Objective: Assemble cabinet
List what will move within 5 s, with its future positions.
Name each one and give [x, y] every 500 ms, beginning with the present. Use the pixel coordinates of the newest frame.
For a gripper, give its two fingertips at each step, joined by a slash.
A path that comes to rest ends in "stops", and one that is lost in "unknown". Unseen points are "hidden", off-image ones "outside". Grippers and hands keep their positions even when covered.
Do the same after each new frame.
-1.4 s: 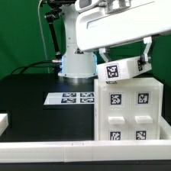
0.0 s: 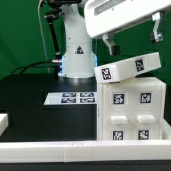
white cabinet body with doors: [131, 114] [131, 114] [131, 114] [131, 114] [131, 114] [131, 114] [131, 114] [131, 114] [130, 113] [129, 113] [127, 114]
gripper: [118, 54]/[153, 43] [111, 53]/[155, 45] [111, 53]/[152, 48] [113, 53]/[142, 53] [118, 52]/[133, 55] [128, 52]/[123, 57] [135, 56]/[118, 59] [134, 68]/[119, 68] [131, 68]/[121, 68] [129, 68]/[123, 68] [120, 68]/[128, 69]

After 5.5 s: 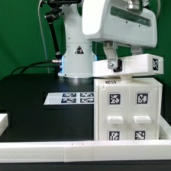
white cabinet top: [128, 66] [129, 66] [130, 66] [132, 67] [134, 68] [135, 69] [138, 69] stops
white cabinet body with doors: [127, 114] [127, 114] [129, 113] [131, 113] [133, 112] [135, 112] stops
gripper: [116, 68]/[133, 69] [113, 69]/[137, 69] [114, 70]/[143, 68] [116, 70]/[145, 68] [121, 70]/[145, 68] [130, 70]/[143, 69] [137, 69]/[141, 70] [137, 67]/[142, 67] [139, 56]/[146, 53] [135, 56]/[155, 50] [129, 55]/[165, 46]

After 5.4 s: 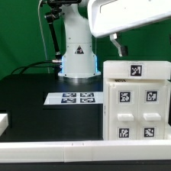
white cabinet top: [137, 70] [137, 70] [137, 70] [137, 70] [137, 70] [137, 70] [137, 70] [138, 71] [141, 71] [140, 72] [134, 72]
gripper: [127, 54]/[169, 45] [124, 56]/[165, 47] [125, 55]/[158, 49] [129, 58]/[143, 56] [132, 63]/[133, 62] [126, 72]/[128, 69] [125, 73]/[129, 70] [120, 73]/[135, 70] [120, 72]/[146, 70] [121, 72]/[151, 71] [123, 72]/[152, 71]

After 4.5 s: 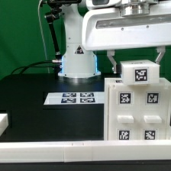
white cabinet top: [140, 72] [134, 72] [140, 69] [139, 70] [137, 71] [134, 72] stops
white cabinet body with doors: [138, 114] [137, 114] [139, 111] [136, 111] [134, 111] stops
gripper: [121, 72]/[151, 71] [123, 72]/[152, 71] [135, 71]/[157, 70] [141, 71]/[153, 71] [141, 72]/[143, 74] [142, 69]/[144, 71] [144, 58]/[149, 57] [139, 58]/[158, 54] [131, 59]/[166, 50] [121, 59]/[163, 48] [116, 61]/[155, 52]

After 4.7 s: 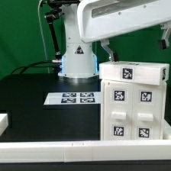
white cabinet top: [134, 73] [134, 73] [134, 73] [134, 73] [134, 73] [135, 73] [133, 73] [130, 72] [130, 72] [134, 72] [137, 72]
gripper: [117, 61]/[158, 50] [118, 60]/[152, 53] [122, 66]/[144, 60] [120, 73]/[140, 66] [122, 72]/[137, 67] [118, 72]/[141, 67] [118, 71]/[147, 67] [118, 71]/[147, 68] [120, 70]/[146, 68] [128, 70]/[146, 70] [134, 70]/[143, 70]

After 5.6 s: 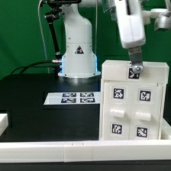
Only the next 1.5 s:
white cabinet top: [135, 72] [137, 70] [126, 72] [126, 72]
white cabinet body with doors: [132, 111] [132, 110] [125, 111] [125, 111]
gripper: [139, 69]/[137, 72] [146, 68]/[137, 71] [150, 62]/[141, 66] [158, 56]/[150, 59]

